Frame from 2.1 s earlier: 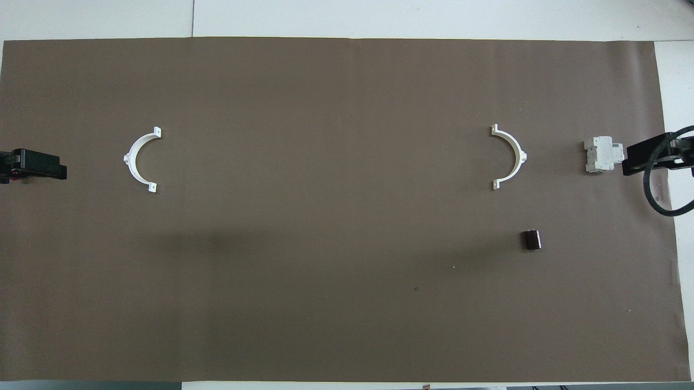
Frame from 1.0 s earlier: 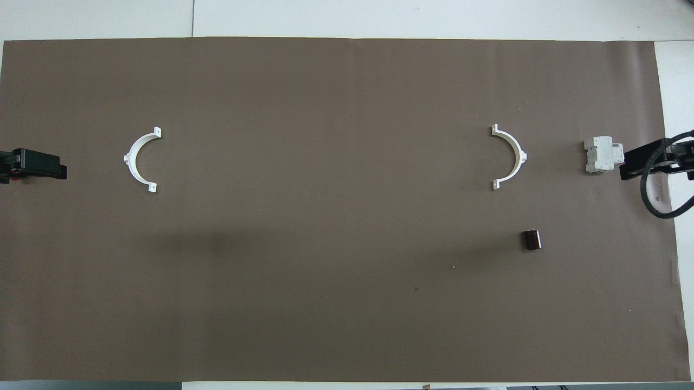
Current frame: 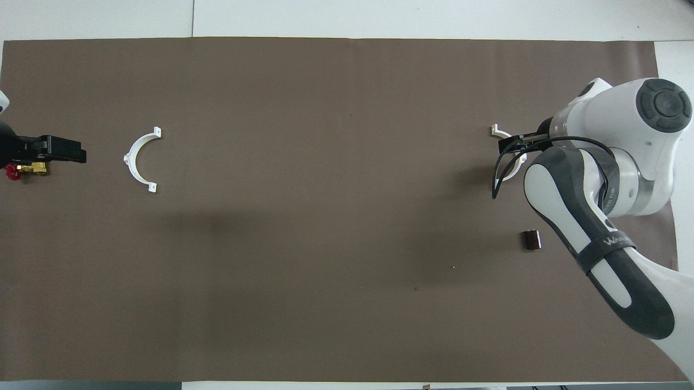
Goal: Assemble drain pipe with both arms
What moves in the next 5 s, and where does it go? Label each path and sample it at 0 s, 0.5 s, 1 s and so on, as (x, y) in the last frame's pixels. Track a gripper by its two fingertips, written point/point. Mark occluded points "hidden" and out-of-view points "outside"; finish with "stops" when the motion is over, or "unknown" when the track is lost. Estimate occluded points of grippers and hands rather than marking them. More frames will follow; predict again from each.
white half-ring pipe clamp: (142, 159) (142, 159) (142, 159) (142, 159) (142, 159) (139, 157) (136, 151) (138, 142) (193, 138) (252, 149) (278, 161)
white half-ring pipe clamp: (509, 157) (509, 157) (509, 157) (509, 157) (509, 157) (501, 153) (451, 134) (329, 163) (337, 167) (338, 179) (338, 179)
robot's left gripper: (79, 155)/(27, 158) (119, 143)/(75, 146) (133, 145)/(94, 147) (138, 152)/(102, 154) (140, 159)/(113, 160) (130, 157)/(122, 158) (126, 150)/(118, 151) (122, 142)/(113, 143) (183, 138)/(174, 139) (242, 150)/(233, 151) (269, 162)/(261, 163)
robot's right gripper: (545, 143)/(505, 148) (541, 149)/(504, 152) (538, 150)/(509, 152) (534, 151)/(511, 152) (531, 152)/(512, 153) (524, 154)/(516, 154) (469, 129)/(460, 129) (344, 164)/(335, 164) (356, 162)/(347, 163) (355, 174)/(347, 175) (378, 157)/(343, 161)

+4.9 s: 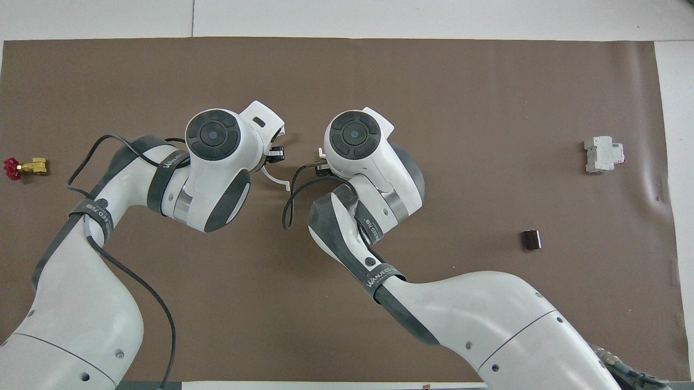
white half-ring pipe clamp: (272, 158) (297, 171) (302, 176) (306, 180) stops
robot's left gripper: (262, 159)/(254, 160) (288, 172)/(280, 173) (292, 177)/(284, 177) (296, 180)/(287, 181) (296, 180)/(288, 181) (298, 179)/(289, 179) (310, 173)/(274, 175) (258, 145)/(218, 150) (186, 145)/(142, 147) (100, 143)/(50, 145) (70, 145)/(18, 149)
robot's right gripper: (365, 166)/(338, 169) (465, 127)/(423, 133) (537, 133)/(489, 140) (649, 154)/(590, 160) (650, 175)/(590, 179) (643, 183)/(583, 187) (656, 177)/(596, 180) (656, 171)/(596, 174) (658, 171)/(598, 173) (665, 170)/(604, 172) (672, 169)/(611, 170)

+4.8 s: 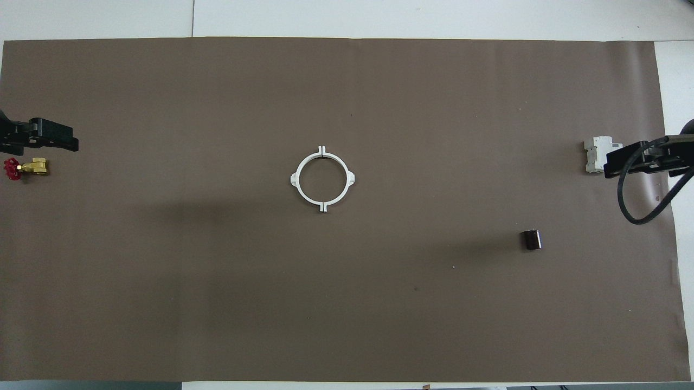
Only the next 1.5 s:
robot's left gripper: (70, 144)/(18, 148) (73, 145)/(21, 149) (65, 155)/(11, 159) (66, 172)/(12, 176)

